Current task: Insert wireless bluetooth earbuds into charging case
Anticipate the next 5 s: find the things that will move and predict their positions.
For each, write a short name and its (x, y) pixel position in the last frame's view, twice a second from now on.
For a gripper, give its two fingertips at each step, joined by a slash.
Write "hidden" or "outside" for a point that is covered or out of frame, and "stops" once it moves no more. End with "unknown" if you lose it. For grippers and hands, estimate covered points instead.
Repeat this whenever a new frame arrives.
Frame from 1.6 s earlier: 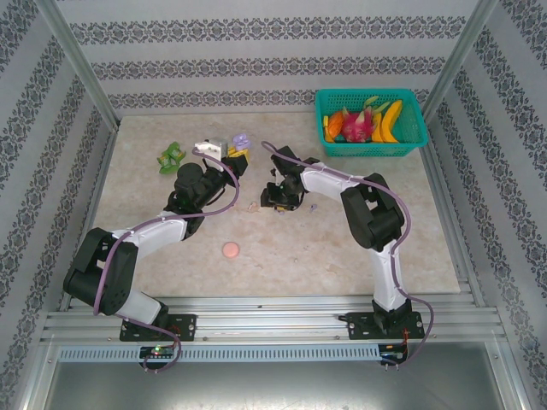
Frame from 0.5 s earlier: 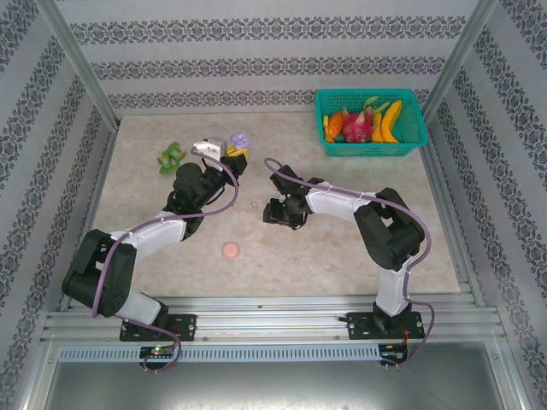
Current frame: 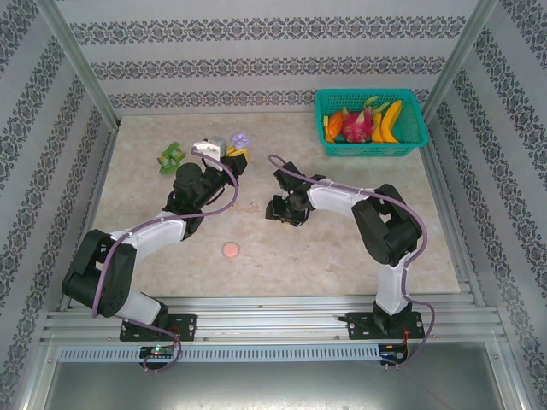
robot's right gripper: (269, 215)/(281, 218) (271, 207)/(282, 211) (272, 199)/(284, 202) (267, 190)/(279, 191) (267, 198)/(278, 199) (268, 200)/(279, 201) (272, 205)/(283, 206) (274, 210)/(285, 211) (275, 206)/(286, 207) stops

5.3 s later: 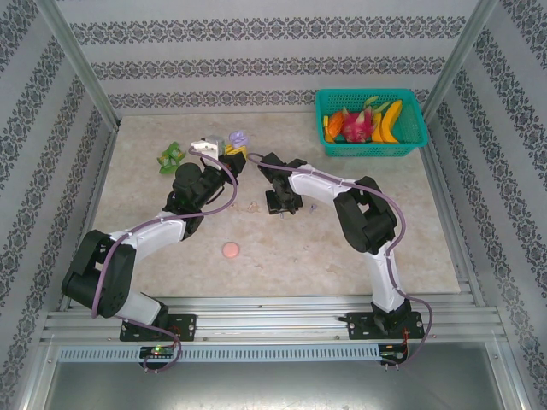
purple charging case: (238, 139) (236, 138) (236, 138) (237, 138) (243, 142) (262, 148) (284, 150) (297, 141) stops
robot's left gripper: (239, 145)/(243, 147) (238, 144)/(242, 146) (238, 144)/(242, 145) (238, 144)/(242, 146) (241, 146)/(245, 148) (261, 155)/(264, 157) (285, 159)/(288, 162) (297, 145)/(301, 148) stops
robot's right gripper: (274, 209)/(284, 207) (273, 210)/(283, 208) (274, 210)/(280, 209) (281, 215)/(286, 214) (295, 201)/(300, 201) (309, 159)/(314, 159) (318, 127)/(324, 128) (315, 123)/(321, 124) (300, 133)/(306, 133) stops

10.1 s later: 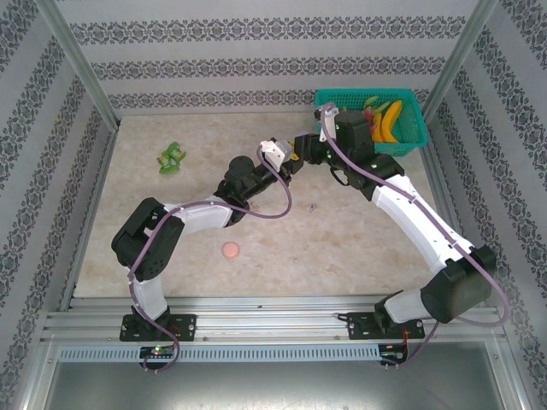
purple charging case: hidden (303, 142) (296, 146) (282, 157) (278, 160) (277, 160) (277, 159) (277, 159) (277, 159) (277, 159) (282, 158)
purple earbud: hidden hidden (300, 147) (286, 158) (282, 162) (282, 161) (281, 160) (281, 160) (281, 160) (281, 160) (287, 159)
robot's left gripper: (303, 146)/(306, 150) (303, 144)/(306, 148) (294, 153)/(298, 157) (278, 165)/(281, 169) stops
robot's right gripper: (295, 138)/(305, 136) (301, 127)/(314, 127) (336, 139)/(348, 144) (317, 198)/(329, 204) (308, 196)/(319, 201) (309, 202)/(318, 206) (309, 202)/(317, 205) (311, 203)/(316, 205) (309, 203)/(316, 205) (309, 203)/(314, 204) (311, 190)/(316, 192)

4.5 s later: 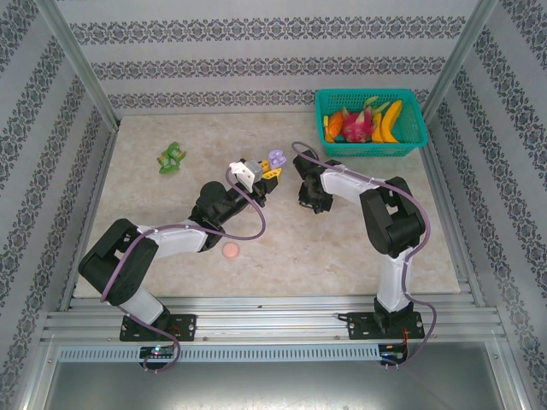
purple charging case: (277, 159) (282, 158) (288, 157) (293, 156) (296, 153) (296, 152) (295, 152) (295, 151) (295, 152) (298, 155) (300, 158)
purple earbud: (281, 160) (287, 159) (292, 159) (297, 157) (301, 155) (300, 155) hidden hidden hidden hidden (305, 161)
robot's left gripper: (275, 164)/(279, 167) (275, 164)/(279, 167) (281, 164)/(284, 168) (292, 161)/(295, 165) (295, 157)/(298, 161) (296, 157)/(298, 160) (296, 157)/(298, 160) (296, 157)/(298, 160) (295, 156)/(298, 160) (295, 156)/(298, 160) (299, 163)/(301, 167)
robot's right gripper: (309, 203)/(314, 204) (311, 189)/(316, 191) (323, 154)/(328, 157) (321, 132)/(327, 134) (309, 133)/(314, 134) (304, 139)/(309, 139) (301, 140)/(306, 141) (300, 142)/(304, 142) (296, 144)/(302, 144) (302, 133)/(316, 135) (298, 123)/(309, 126)

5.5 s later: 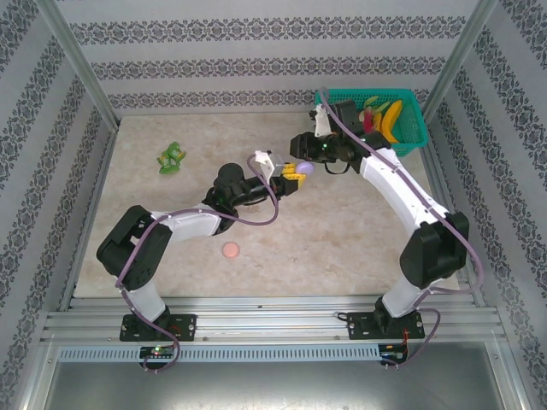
purple charging case: (304, 169) (311, 166) (311, 184) stops
round pink charging case: (231, 249) (231, 249) (231, 249) (231, 249) (231, 249) (231, 249) (233, 249) (234, 248) (241, 247) (256, 247) (270, 246)
robot's left gripper: (302, 169)/(304, 173) (310, 170)/(312, 171) (312, 189)/(315, 188) (305, 190)/(319, 182) (273, 179)/(296, 167) (188, 177)/(212, 160) (166, 183)/(186, 162) (164, 182)/(183, 161) (168, 183)/(185, 162) (189, 186)/(207, 167) (218, 189)/(239, 174)
robot's right gripper: (290, 147)/(298, 148) (336, 172)/(346, 177) (337, 179)/(347, 185) (336, 178)/(348, 185) (309, 198)/(323, 202) (253, 226)/(270, 225) (220, 244)/(236, 234) (222, 251)/(236, 240) (228, 251)/(238, 242) (263, 234)/(273, 230) (282, 228)/(295, 225)

